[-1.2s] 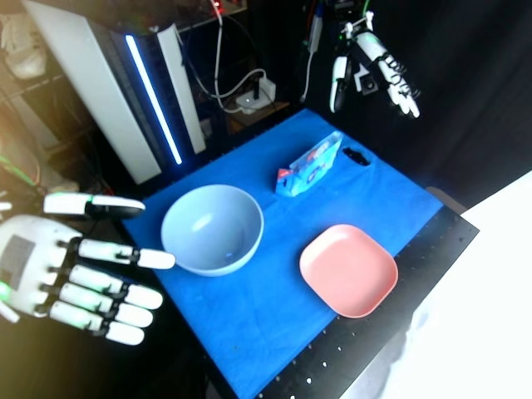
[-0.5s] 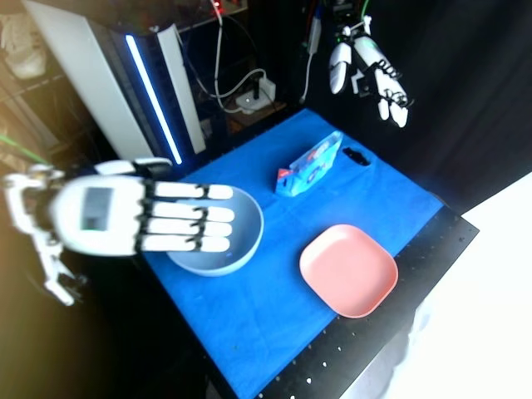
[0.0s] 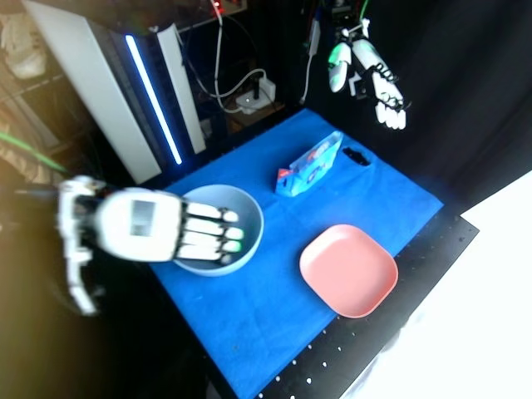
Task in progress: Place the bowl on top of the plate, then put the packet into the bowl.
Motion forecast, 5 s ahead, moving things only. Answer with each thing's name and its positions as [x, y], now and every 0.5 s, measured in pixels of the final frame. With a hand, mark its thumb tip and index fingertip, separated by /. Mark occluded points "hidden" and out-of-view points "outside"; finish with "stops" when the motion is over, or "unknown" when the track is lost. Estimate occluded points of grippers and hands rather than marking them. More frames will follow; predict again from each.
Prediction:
light blue bowl: [213, 230] [227, 227] [227, 232] [223, 238] [229, 244] [309, 243] [334, 242] [353, 247] [364, 251] [369, 253] [361, 253]
left robot hand: [185, 204]/[238, 217] [199, 208]/[243, 220] [203, 209]/[242, 217] [204, 209]/[241, 214] [212, 206]/[255, 209] [285, 201]/[322, 198] [308, 211]/[333, 216] [321, 223]/[339, 229] [325, 223]/[349, 232] [325, 221]/[354, 234] [320, 214]/[359, 234]
right robot hand: [335, 91]/[382, 122] [335, 94]/[379, 124] [335, 94]/[378, 125] [336, 95]/[377, 125] [335, 96]/[376, 126] [333, 96]/[374, 128] [334, 97]/[373, 129] [334, 99]/[372, 130] stops

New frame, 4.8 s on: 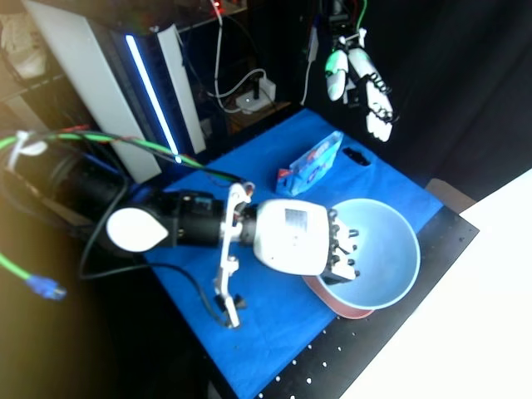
light blue bowl: [367, 254] [352, 251] [359, 255] stops
blue tissue packet: [310, 165] [310, 165] [310, 165] [310, 165] [311, 166] [337, 168] [370, 173] [368, 229] [359, 243] stops
left robot hand: [322, 219]/[353, 234] [315, 205]/[367, 233] [300, 192]/[368, 219] [266, 154]/[342, 191] [223, 137]/[286, 165] [208, 155]/[256, 191] [211, 155]/[258, 184] [214, 165]/[259, 190] [211, 167]/[255, 194] [191, 180]/[228, 212] [160, 186]/[186, 227]
right robot hand: [333, 101]/[370, 132] [332, 101]/[369, 133] [327, 106]/[369, 133] [310, 120]/[359, 145] [310, 149]/[321, 176] [339, 143]/[344, 171] [371, 143]/[382, 172] [364, 205]/[383, 239] [344, 193]/[404, 235] [346, 134]/[412, 157] [318, 103]/[384, 113]

